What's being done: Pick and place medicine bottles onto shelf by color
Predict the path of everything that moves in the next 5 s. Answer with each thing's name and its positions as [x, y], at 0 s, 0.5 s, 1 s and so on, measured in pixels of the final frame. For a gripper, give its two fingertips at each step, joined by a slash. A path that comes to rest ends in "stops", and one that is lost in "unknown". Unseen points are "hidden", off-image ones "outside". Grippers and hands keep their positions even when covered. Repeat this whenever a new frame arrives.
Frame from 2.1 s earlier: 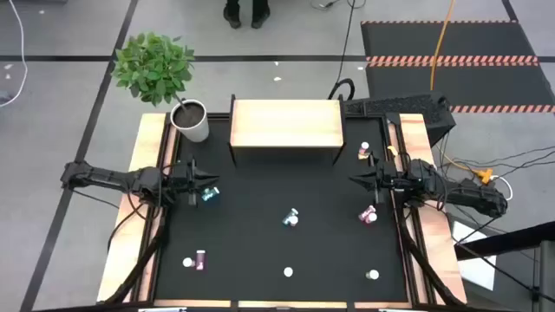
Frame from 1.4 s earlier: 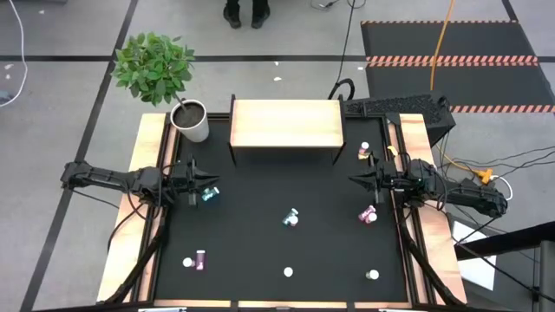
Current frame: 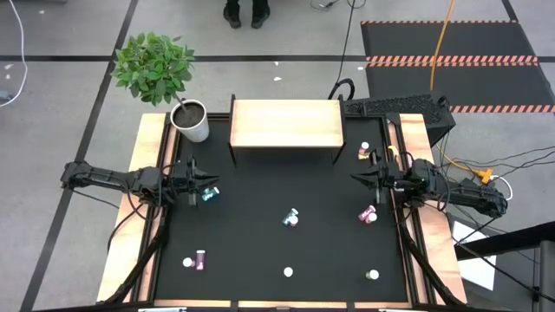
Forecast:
left gripper: [219, 178]/[219, 176] [218, 175]/[218, 173] [217, 172]/[217, 171] [222, 170]/[222, 168] [239, 168]/[239, 166] [235, 171]/[237, 162] [217, 179]/[221, 164] [207, 188]/[212, 172] [205, 191]/[210, 176] [204, 192]/[209, 179] [204, 193]/[208, 181]
right gripper: [350, 177]/[350, 175] [356, 163]/[356, 162] [360, 157]/[360, 155] [359, 164]/[360, 161] [348, 174]/[348, 171] [331, 177]/[331, 173] [324, 158]/[324, 154] [321, 147]/[321, 144] stops

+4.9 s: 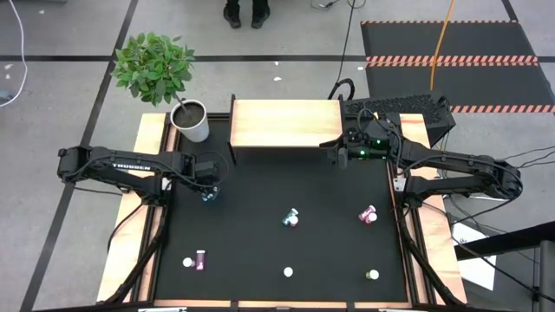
white-capped green medicine bottle: [205, 188] [205, 188] [205, 188] hidden hidden hidden hidden hidden hidden [247, 102] [247, 102]
left gripper: [204, 193]/[208, 180] [204, 192]/[207, 182] [210, 180]/[212, 172] [225, 153]/[225, 145] [240, 125]/[238, 117] [245, 114]/[241, 106] [248, 106]/[243, 100] [251, 104]/[243, 96] [251, 105]/[241, 94] [249, 106]/[238, 92] [238, 152]/[235, 135]
right gripper: [319, 147]/[319, 145] [319, 147]/[319, 145] [319, 148]/[319, 145] [319, 149]/[319, 146] [318, 150]/[318, 147] [319, 152]/[319, 150] [319, 155]/[319, 152] [319, 156]/[319, 153] [319, 157]/[319, 154] [318, 159]/[318, 156] [314, 177]/[313, 171]

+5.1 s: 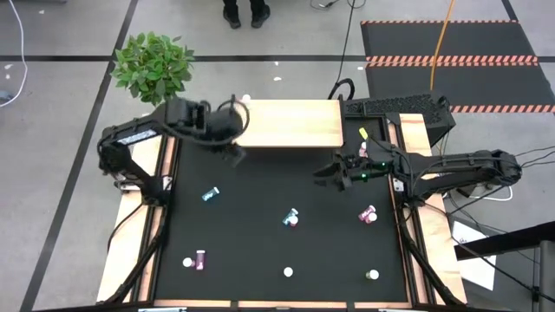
white-capped purple medicine bottle: [200, 260] [200, 260] [200, 260] [200, 261] [200, 262] [203, 261] [205, 261] [233, 239] [262, 197] [281, 152] [281, 122]
left gripper: [235, 164]/[234, 146] [220, 220]/[231, 205] [210, 249]/[224, 238] [196, 260]/[212, 253] [195, 261]/[209, 257] [198, 261]/[210, 257] [201, 261]/[210, 258] [229, 239]/[238, 234] [259, 196]/[264, 188] [281, 148]/[279, 140] [283, 117]/[278, 109]
right gripper: [313, 182]/[312, 174] [315, 197]/[313, 188] [310, 200]/[311, 193] [304, 215]/[306, 208] [302, 215]/[306, 209] [303, 216]/[307, 209] [303, 216]/[307, 210] [305, 220]/[305, 211] [306, 202]/[302, 190] [305, 168]/[298, 154] [298, 133]/[294, 120]

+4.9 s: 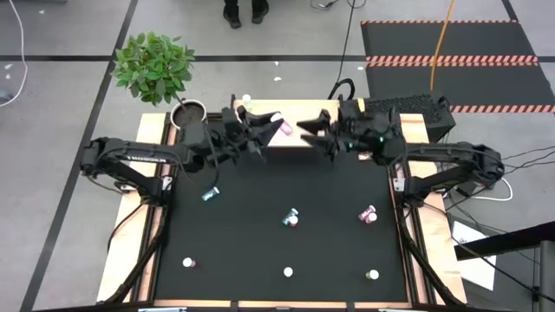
white-capped purple medicine bottle: [282, 125] [280, 112] [280, 110] [280, 116] [280, 126] stops
left gripper: [284, 120]/[279, 112] [280, 108]/[276, 100] [280, 105]/[275, 97] [281, 110]/[277, 102] [275, 123]/[271, 111] [280, 134]/[276, 118] [280, 133]/[277, 120] [279, 131]/[277, 120] stops
right gripper: [300, 136]/[296, 123] [290, 121]/[286, 109] [285, 117]/[283, 107] [283, 122]/[284, 113] [285, 133]/[285, 123] stops

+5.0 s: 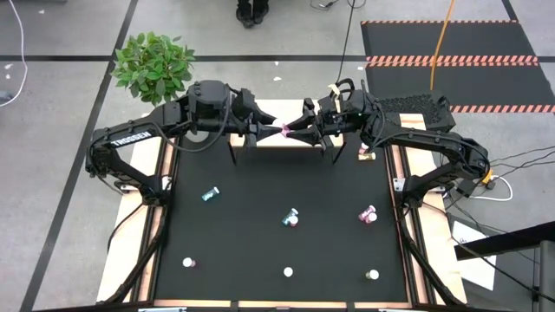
white-capped purple medicine bottle: [283, 128] [279, 113] [277, 97] [271, 99] stops
left gripper: [283, 129]/[277, 118] [279, 114]/[272, 104] [277, 99]/[271, 91] [274, 100]/[268, 93] [272, 101]/[266, 94] [272, 101]/[266, 94] [271, 102]/[265, 95] [271, 103]/[264, 95] [272, 105]/[264, 92] stops
right gripper: [286, 135]/[287, 126] [287, 126]/[286, 114] [310, 118]/[315, 105] [321, 118]/[328, 107] stops

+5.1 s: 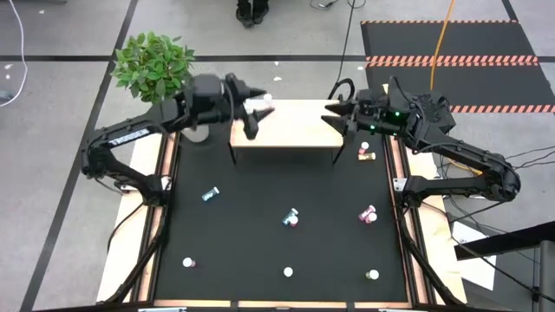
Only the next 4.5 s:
left gripper: [275, 108]/[267, 91] [284, 190]/[277, 171] [280, 253]/[284, 235] [283, 277]/[290, 256] [280, 279]/[291, 258] [281, 280]/[291, 260] [283, 280]/[292, 261] [285, 278]/[292, 262] stops
right gripper: [320, 117]/[324, 107] [319, 174]/[323, 161] [320, 219]/[323, 207] [322, 253]/[325, 245] [325, 259]/[328, 252] stops

